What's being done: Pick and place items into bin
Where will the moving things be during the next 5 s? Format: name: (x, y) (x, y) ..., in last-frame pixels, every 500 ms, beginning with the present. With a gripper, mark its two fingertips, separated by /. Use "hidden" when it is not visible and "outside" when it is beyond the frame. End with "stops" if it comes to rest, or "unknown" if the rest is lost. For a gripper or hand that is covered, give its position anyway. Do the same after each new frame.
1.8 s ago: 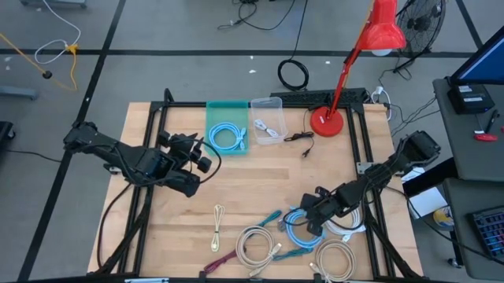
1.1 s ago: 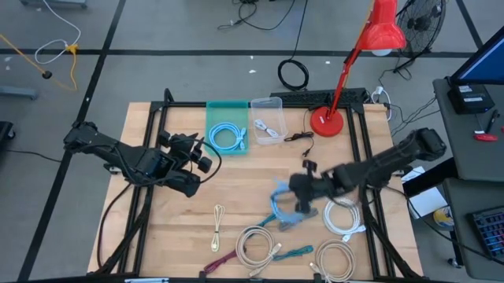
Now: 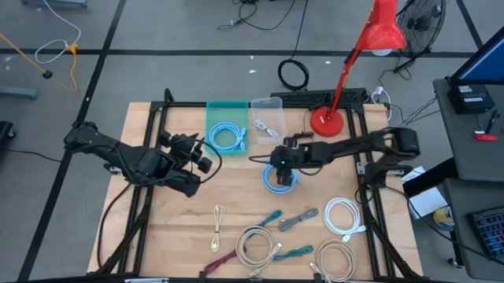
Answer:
gray bundled cable: (298, 219) (298, 219) (298, 219) (298, 219) (297, 220) (290, 222) (287, 183) (284, 133) (280, 104) (277, 107) (276, 109)
robot's right gripper: (275, 165)/(277, 156) (286, 193)/(286, 179) (307, 220)/(305, 207) (306, 219)/(304, 207) (306, 218)/(305, 207) (303, 224)/(303, 223) (279, 192)/(279, 191) (283, 123)/(283, 123) (282, 117)/(282, 117) (275, 119)/(275, 119) (278, 120)/(278, 120)

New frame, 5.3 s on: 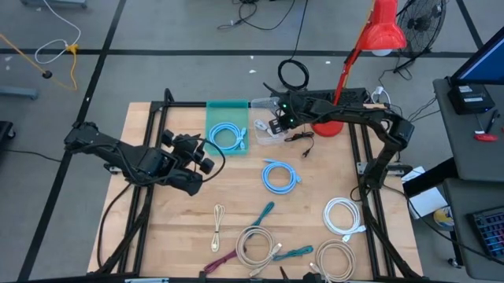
gray bundled cable: (276, 109) (276, 110) (274, 121) (273, 123) (274, 124) (274, 124) (274, 124) (275, 124) (276, 124) stops
robot's right gripper: (280, 122)/(280, 122) (278, 122)/(281, 121) (273, 122)/(278, 120) (273, 120)/(273, 119) (267, 129)/(267, 129) (266, 126)/(266, 126) (267, 121)/(267, 121) (265, 126)/(265, 126) (273, 119)/(273, 119) stops

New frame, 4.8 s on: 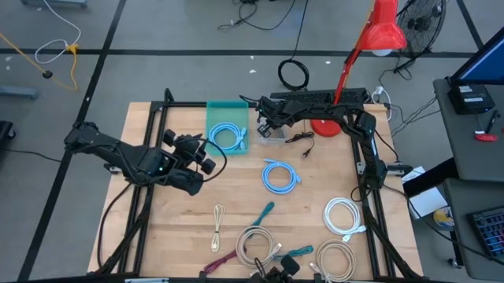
robot's right gripper: (272, 119)/(272, 119) (280, 116)/(280, 116) (274, 113)/(274, 113) (277, 114)/(277, 114) (277, 118)/(277, 118) (280, 120)/(280, 120) (286, 119)/(286, 119) (278, 113)/(278, 113) (271, 116)/(271, 116) (291, 173)/(291, 173) (301, 220)/(301, 219)

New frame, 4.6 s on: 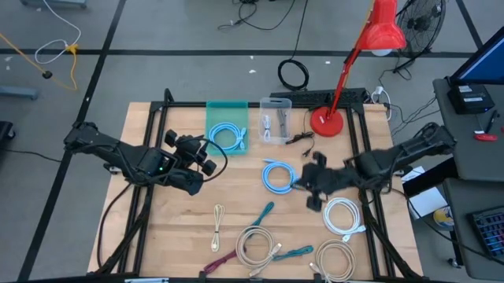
teal bundled cable: (294, 253) (294, 253) (294, 253) (294, 253) (294, 253) (294, 253) (294, 253) (293, 250) (291, 241) (273, 231) (254, 224)
robot's left gripper: (205, 135)/(211, 139) (205, 135)/(211, 139) (205, 136)/(211, 140) (205, 136)/(211, 140) (205, 137)/(211, 141) (214, 155)/(218, 159) (218, 179)/(221, 185) (219, 175)/(222, 181) (218, 177)/(222, 183) (235, 193)/(236, 200) (238, 220)/(237, 229)
robot's right gripper: (295, 182)/(295, 182) (303, 227)/(303, 226) (305, 250)/(302, 244) (302, 254)/(297, 242) (302, 260)/(298, 251) (285, 250)/(282, 239) (290, 267)/(288, 255) (293, 255)/(292, 244) (290, 237)/(290, 235) (269, 214)/(269, 213) (256, 226)/(256, 225)

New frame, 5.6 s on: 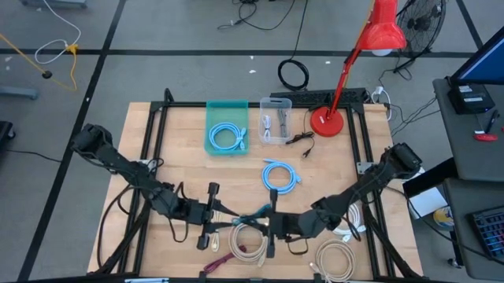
teal bundled cable: (239, 220) (235, 216) (240, 193) (262, 134) (274, 123) (269, 120) (270, 121) (272, 123) stops
robot's left gripper: (239, 217)/(238, 226) (240, 212)/(239, 220) (245, 190)/(245, 190) (264, 121)/(264, 121) (278, 107)/(278, 107) (272, 105)/(272, 105) (268, 113)/(269, 113) (266, 112)/(271, 113) (276, 105)/(280, 107) (254, 156)/(257, 164) (228, 214)/(233, 222)
robot's right gripper: (241, 220)/(241, 218) (236, 217)/(236, 215) (250, 208)/(255, 198) (280, 216)/(286, 207) (282, 192)/(286, 184) stops

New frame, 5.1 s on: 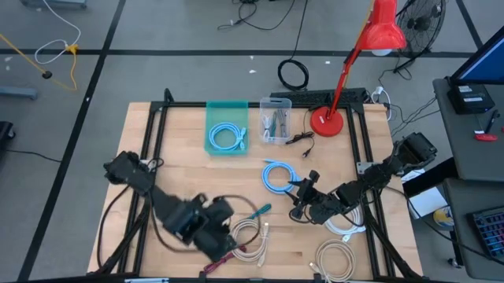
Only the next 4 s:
light blue coiled cable: (280, 177) (280, 177) (280, 177) (280, 177) (280, 177) (283, 184) (284, 189) (284, 188) (286, 180)
robot's left gripper: (223, 218)/(229, 226) (210, 235)/(216, 241) (217, 220)/(223, 226) (222, 209)/(228, 215) (223, 211)/(228, 217) (220, 212)/(226, 218) stops
robot's right gripper: (284, 190)/(288, 182) (282, 190)/(285, 182) (282, 190)/(285, 182) (280, 189)/(283, 181) (282, 186)/(283, 178) (286, 192)/(285, 183) (287, 206)/(285, 198) (290, 206)/(289, 198) (287, 193)/(287, 191)

